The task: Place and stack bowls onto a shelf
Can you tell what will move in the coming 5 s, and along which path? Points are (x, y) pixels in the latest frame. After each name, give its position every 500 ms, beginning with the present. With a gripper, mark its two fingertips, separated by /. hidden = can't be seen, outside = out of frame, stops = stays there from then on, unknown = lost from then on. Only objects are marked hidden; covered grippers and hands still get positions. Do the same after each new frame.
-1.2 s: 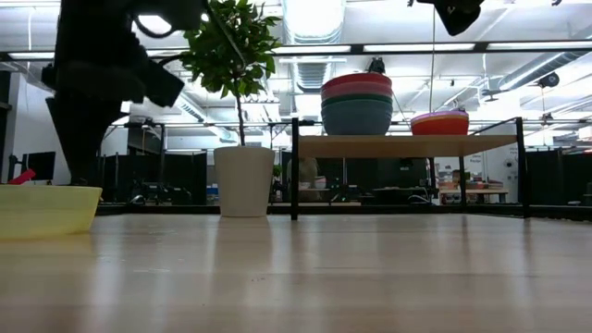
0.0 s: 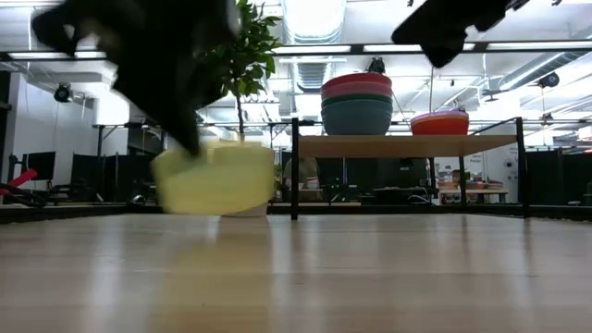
yellow plastic bowl: (215, 179) (249, 162) (283, 145) (317, 128) (332, 122) (390, 85) (418, 42) (437, 83) (438, 104) (437, 118) (437, 121)
robot's left gripper: (197, 160)/(197, 160) (259, 78)/(259, 78) (280, 89)/(280, 89) (282, 88)/(282, 88) (297, 82)/(284, 71) (310, 43)/(301, 37) outside outside outside outside (244, 9)/(237, 3)
robot's right gripper: (396, 35)/(396, 35) (369, 17)/(357, 41) (350, 66)/(335, 85) (343, 105)/(341, 106) (346, 98)/(346, 98) (396, 64)/(396, 64) (406, 34)/(406, 34) (424, 79)/(424, 79) (418, 104)/(418, 104) (415, 98)/(420, 99) (400, 56)/(401, 59)

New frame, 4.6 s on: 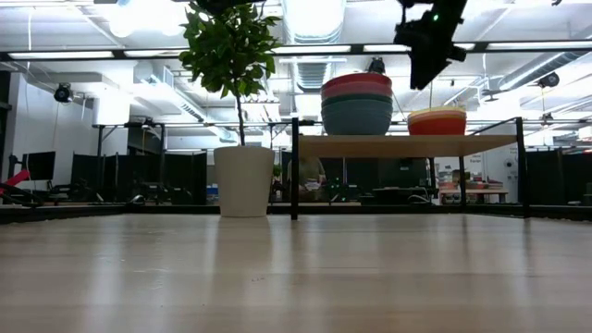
robot's left gripper: outside (234, 8)/(227, 1) (175, 16)/(166, 4) (154, 20)/(144, 8) (148, 62)/(140, 53) (153, 81)/(150, 74) (155, 85)/(152, 78) (156, 89)/(153, 83) (158, 94)/(154, 88) stops
robot's right gripper: (413, 91)/(418, 92) (403, 54)/(403, 57) (445, 63)/(443, 65) (485, 57)/(481, 60) (498, 66)/(492, 69) (512, 69)/(506, 72) stops

